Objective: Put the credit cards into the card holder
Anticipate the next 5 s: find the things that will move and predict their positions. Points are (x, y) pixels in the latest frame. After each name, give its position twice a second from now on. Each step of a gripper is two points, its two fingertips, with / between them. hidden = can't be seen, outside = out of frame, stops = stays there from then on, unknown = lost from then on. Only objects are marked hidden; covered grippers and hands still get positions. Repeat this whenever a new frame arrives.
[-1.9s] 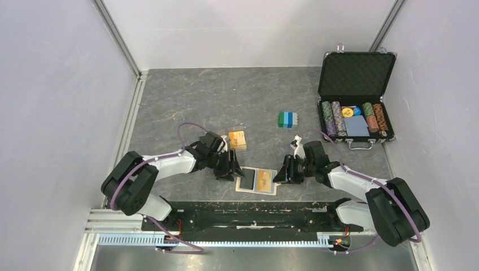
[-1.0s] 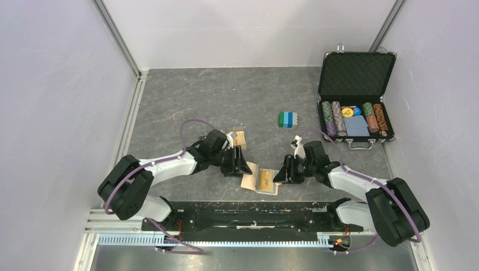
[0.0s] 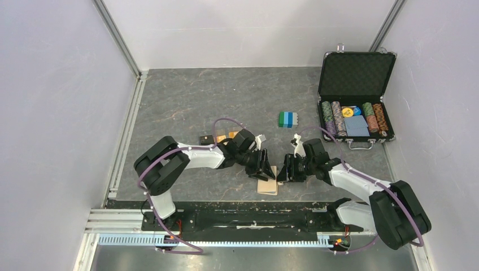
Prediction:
robot's left gripper: (268, 179)/(275, 178) (269, 181)/(269, 181) (270, 181)/(270, 181) (269, 181)/(272, 181) (273, 179)/(278, 178) (276, 178)/(279, 177) (278, 177)/(278, 177) (271, 179)/(271, 179) (271, 178)/(271, 178) stops
robot's right gripper: (277, 179)/(283, 180) (278, 178)/(286, 178) (272, 171)/(277, 172) stops

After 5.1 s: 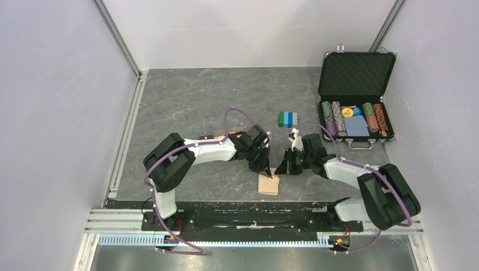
robot's left gripper: (271, 175)/(271, 175) (270, 176)/(270, 176) (270, 176)/(270, 176) (269, 177)/(269, 177) (270, 177)/(270, 177) (269, 177)/(269, 177) (267, 176)/(270, 177) (255, 154)/(270, 155) (216, 139)/(226, 131) (201, 136)/(214, 126) (175, 128)/(194, 124)
robot's right gripper: (275, 172)/(276, 172) (276, 172)/(276, 172) (274, 170)/(274, 170) (271, 178)/(271, 178) (273, 178)/(273, 178) (271, 179)/(271, 179) (271, 178)/(271, 177) (270, 160)/(286, 158) (278, 151)/(293, 151) (281, 151)/(297, 152) (306, 140)/(328, 140)

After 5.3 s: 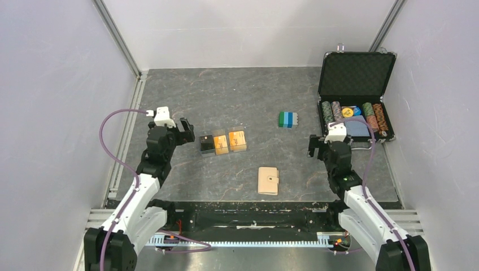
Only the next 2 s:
robot's right gripper: (311, 142)/(334, 142) (319, 136)/(342, 137) (322, 134)/(345, 136) (322, 131)/(345, 132) (322, 131)/(345, 132)

